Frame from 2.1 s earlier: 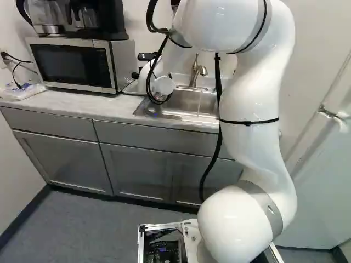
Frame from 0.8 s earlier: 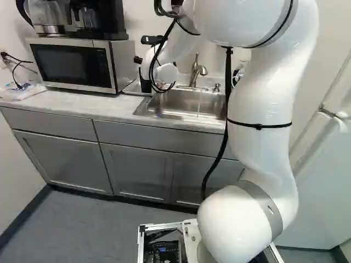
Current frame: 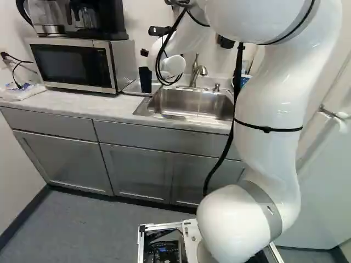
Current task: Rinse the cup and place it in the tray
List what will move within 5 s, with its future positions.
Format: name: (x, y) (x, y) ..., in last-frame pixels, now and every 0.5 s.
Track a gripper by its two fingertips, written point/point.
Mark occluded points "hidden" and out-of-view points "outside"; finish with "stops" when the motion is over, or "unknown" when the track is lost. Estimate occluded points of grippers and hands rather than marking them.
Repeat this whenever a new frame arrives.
robot gripper: (145, 55)/(165, 58) (149, 52)/(169, 54) (153, 49)/(174, 51) (157, 46)/(178, 48) (162, 42)/(183, 44) (166, 38)/(188, 40) (170, 39)/(193, 41) (175, 42)/(198, 43) (178, 46)/(202, 46) (178, 48)/(203, 49) (178, 51)/(203, 51)

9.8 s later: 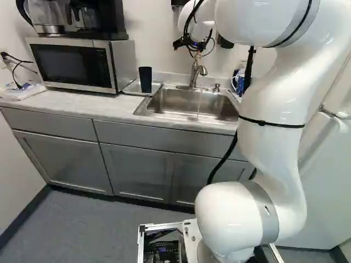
robot gripper: (175, 50)/(202, 50) (176, 51)/(203, 53) (180, 53)/(207, 54) (183, 55)/(212, 57) (187, 64)/(216, 66) (191, 73)/(219, 75) (193, 78)/(222, 80) (191, 66)/(220, 67) (188, 54)/(218, 55) (186, 43)/(216, 44) (181, 37)/(210, 39)

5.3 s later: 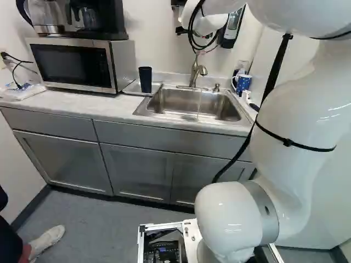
robot gripper: (178, 34)/(207, 36) (175, 34)/(202, 35) (174, 36)/(200, 37) (175, 39)/(201, 40) (176, 41)/(202, 43) (177, 43)/(202, 44) (177, 45)/(202, 46) (177, 48)/(202, 49) (177, 50)/(201, 51) (177, 52)/(201, 53) (177, 53)/(202, 54)

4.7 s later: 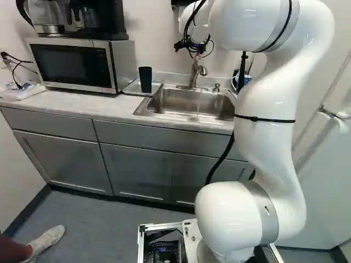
robot gripper: (177, 53)/(201, 53) (177, 54)/(202, 54) (177, 55)/(204, 55) (182, 56)/(209, 56) (189, 58)/(216, 59) (191, 64)/(220, 64) (193, 74)/(221, 75) (195, 81)/(223, 83) stops

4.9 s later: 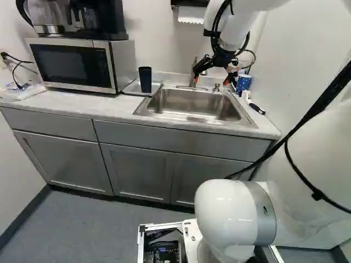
robot gripper: (196, 83)/(224, 85) (196, 83)/(224, 85) (196, 83)/(224, 85) (196, 83)/(224, 85) (196, 83)/(224, 85) (196, 83)/(224, 85) (196, 83)/(224, 85) (195, 84)/(223, 86) (194, 86)/(221, 89) (192, 91)/(219, 93) (188, 98)/(215, 99)

